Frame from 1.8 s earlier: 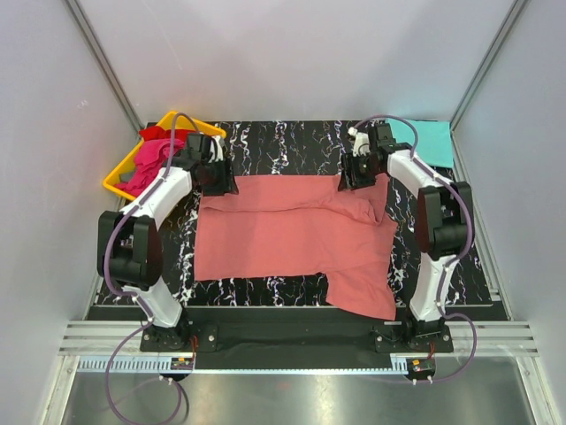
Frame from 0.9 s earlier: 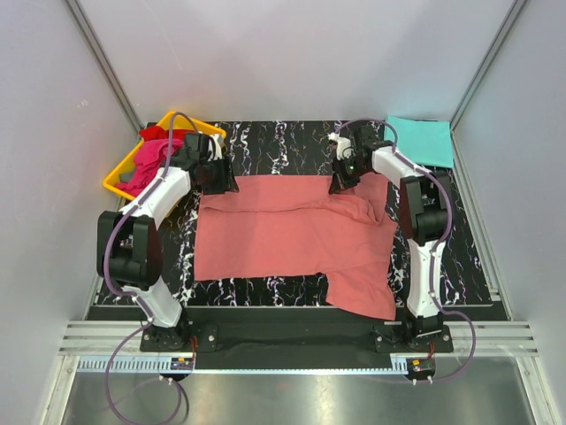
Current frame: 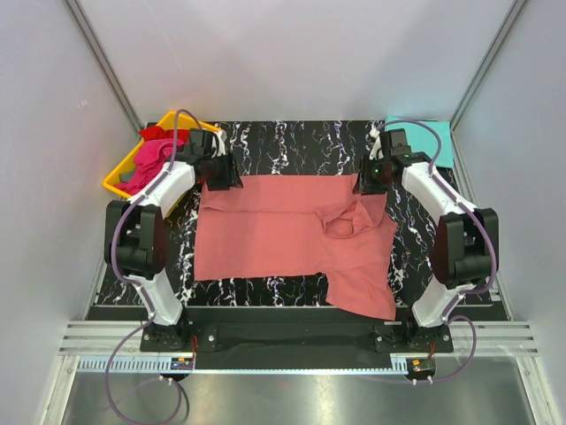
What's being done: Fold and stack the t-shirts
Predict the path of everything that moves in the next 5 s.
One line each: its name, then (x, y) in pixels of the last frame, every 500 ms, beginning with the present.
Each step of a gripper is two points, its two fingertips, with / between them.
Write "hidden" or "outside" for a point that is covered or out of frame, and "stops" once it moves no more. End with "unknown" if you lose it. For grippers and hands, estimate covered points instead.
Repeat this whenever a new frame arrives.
robot's left gripper: (229, 188)/(242, 185) (284, 193)/(295, 194) (319, 214)/(330, 216) (319, 223)/(332, 223) (319, 224)/(328, 224) (322, 227)/(322, 227) stops
robot's right gripper: (353, 193)/(360, 194) (360, 218)/(368, 220) (352, 230)/(359, 231) (359, 233)/(359, 233) (362, 240)/(362, 240) (361, 237)/(366, 239) (360, 233)/(365, 236) (362, 229)/(369, 233) (361, 224)/(367, 227) (364, 224)/(364, 224) (365, 225)/(367, 225)

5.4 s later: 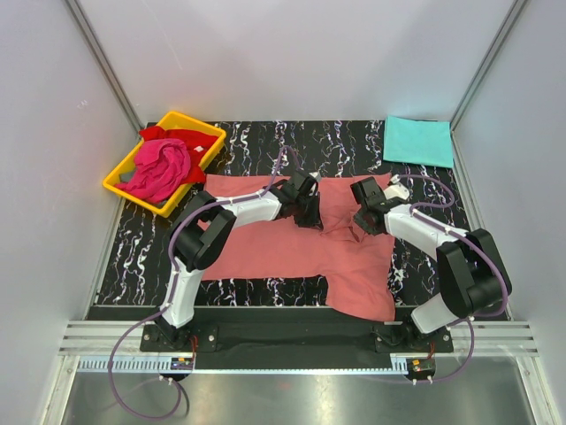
robot's left gripper: (322, 227)/(322, 227) (323, 227)/(323, 227) (323, 227)/(323, 227) (323, 227)/(323, 227) (323, 228)/(323, 228) (319, 228)/(319, 228) (315, 230)/(315, 230) (302, 238)/(312, 238) (266, 176)/(278, 174) (265, 181)/(275, 179) (262, 180)/(272, 177)
robot's right gripper: (362, 222)/(365, 224) (359, 223)/(362, 226) (357, 225)/(360, 228) (358, 227)/(358, 227) (375, 231)/(375, 231) (385, 242)/(385, 242) (382, 247)/(382, 247) (380, 235)/(391, 243) (392, 187)/(401, 194) (386, 184)/(393, 189) (405, 187)/(405, 187)

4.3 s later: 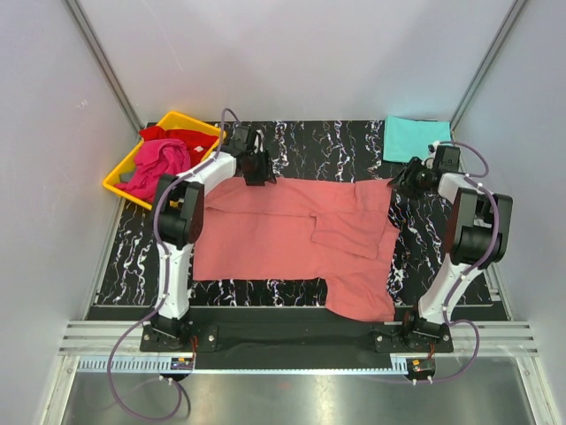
salmon pink t-shirt: (301, 237) (303, 236) (305, 234) (307, 233) (307, 233) (307, 233) (320, 225) (326, 222) stops
robot's left gripper: (264, 184)/(275, 181) (263, 181)/(273, 179) (264, 179)/(274, 175) (263, 168)/(274, 163) (223, 187)/(236, 185) (214, 215)/(223, 214) (204, 213)/(214, 212) (220, 182)/(230, 181) (225, 199)/(229, 198) (223, 193)/(223, 193) (220, 197)/(228, 196)
robot's right gripper: (389, 185)/(397, 191) (394, 186)/(394, 186) (403, 183)/(403, 183) (413, 168)/(413, 168) (390, 189)/(391, 190) (387, 220)/(388, 220) (397, 205)/(399, 206) (402, 200)/(404, 201) stops

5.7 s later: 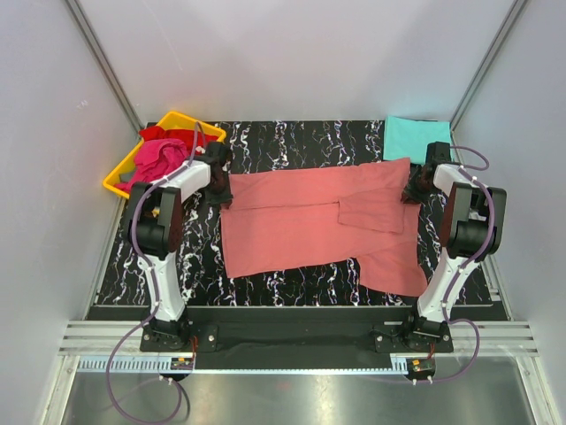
robot's left gripper: (220, 208)/(226, 207) (222, 195)/(236, 193) (228, 226)/(243, 220) (222, 232)/(237, 224) (231, 227)/(245, 220) (243, 228)/(257, 222) (243, 219)/(257, 213) (243, 215)/(258, 208) (244, 222)/(260, 215) (233, 226)/(247, 217) (230, 224)/(245, 215)
robot's right gripper: (404, 200)/(406, 202) (410, 190)/(417, 197) (409, 245)/(415, 256) (404, 271)/(407, 285) (411, 230)/(414, 244) (397, 212)/(402, 224) (395, 201)/(400, 211) (412, 215)/(419, 228) (410, 271)/(414, 284) (413, 272)/(416, 285) (416, 276)/(419, 287)

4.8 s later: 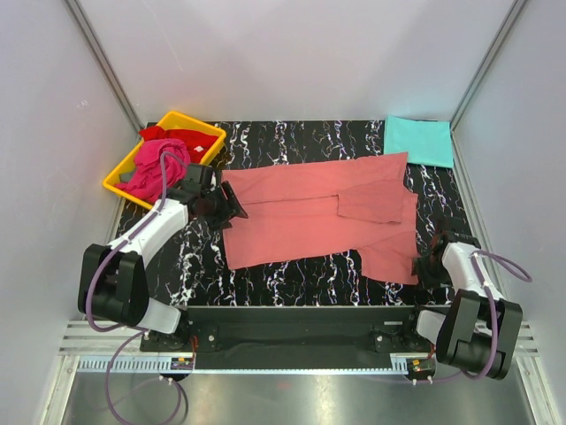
robot's left gripper: (231, 225)/(246, 216) (224, 225)/(238, 215) (214, 231)/(222, 221) (226, 266)/(235, 255) (228, 277)/(237, 266) (228, 275)/(235, 263) (229, 276)/(235, 263) (232, 269)/(235, 263) (232, 264)/(232, 264) (236, 272)/(236, 272) (232, 267)/(232, 267)
robot's right gripper: (414, 275)/(417, 288) (416, 276)/(416, 276) (419, 272)/(419, 272) (411, 267)/(411, 267) (408, 264)/(408, 264) (407, 264)/(407, 264) (406, 263)/(406, 263) (406, 263)/(406, 263) (411, 264)/(411, 264) (430, 257)/(430, 257) (422, 259)/(422, 259)

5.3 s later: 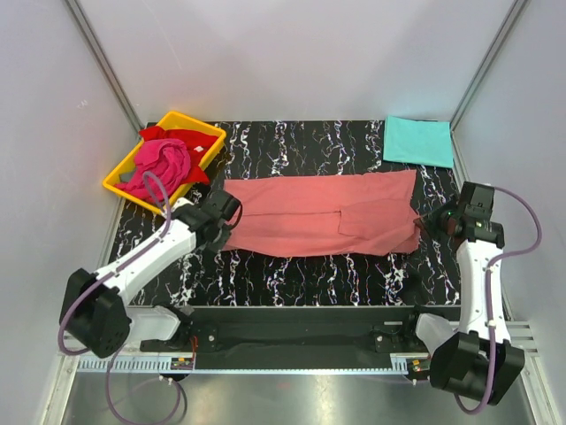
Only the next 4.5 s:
robot's left gripper: (223, 240)/(223, 240) (220, 228)/(220, 228) (224, 221)/(226, 220) (223, 219)/(223, 219) (216, 219)/(223, 213) (221, 217)/(226, 213) (220, 221)/(223, 219) (217, 223)/(220, 221) (216, 216)/(221, 212) (246, 216)/(255, 213)
robot's right gripper: (417, 222)/(417, 222) (418, 191)/(418, 191) (408, 190)/(408, 190) (407, 185)/(407, 185) (402, 182)/(402, 182) (401, 184)/(401, 184) (396, 177)/(396, 177) (390, 174)/(390, 174) (386, 172)/(392, 175) (375, 208)/(384, 215)

